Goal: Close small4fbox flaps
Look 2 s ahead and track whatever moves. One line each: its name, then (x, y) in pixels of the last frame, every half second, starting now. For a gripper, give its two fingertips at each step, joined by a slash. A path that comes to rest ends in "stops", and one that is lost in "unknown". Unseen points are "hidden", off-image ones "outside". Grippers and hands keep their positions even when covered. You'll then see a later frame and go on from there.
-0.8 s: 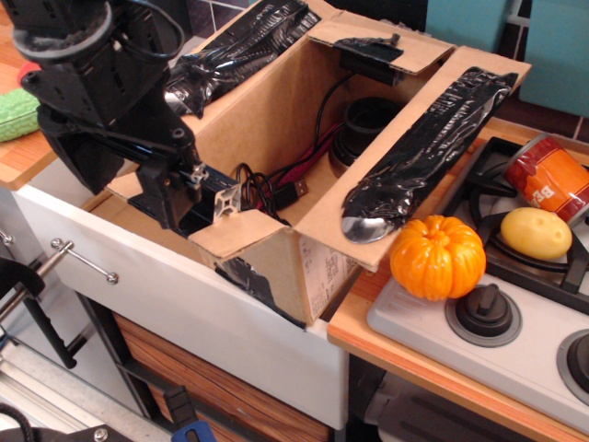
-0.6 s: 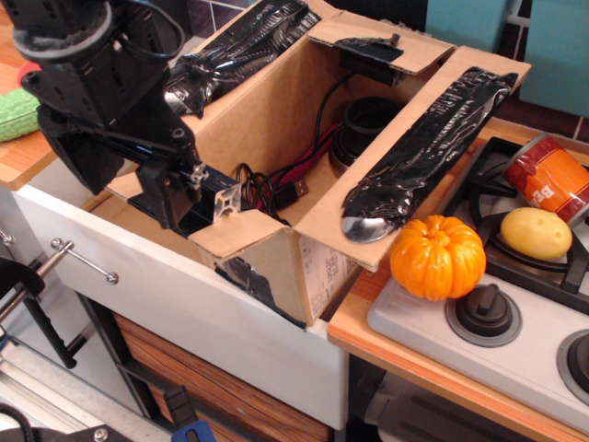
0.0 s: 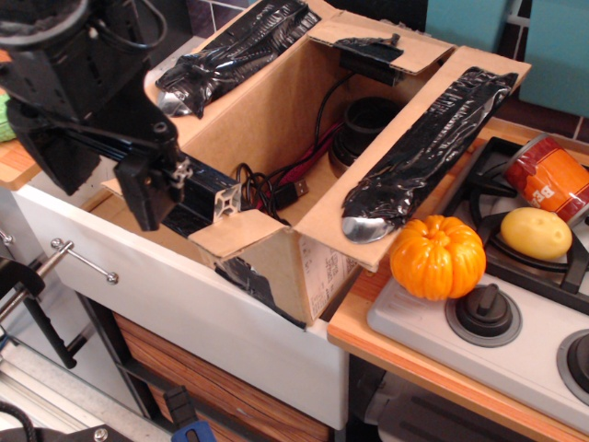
cardboard box flap with metal bar: (198, 207) (198, 206) (199, 199) (211, 180) (235, 161)
black robot gripper: (74, 192)/(148, 229) (84, 240)/(155, 271) (99, 257)/(165, 284) (129, 216)/(194, 244) (174, 159)/(237, 189)

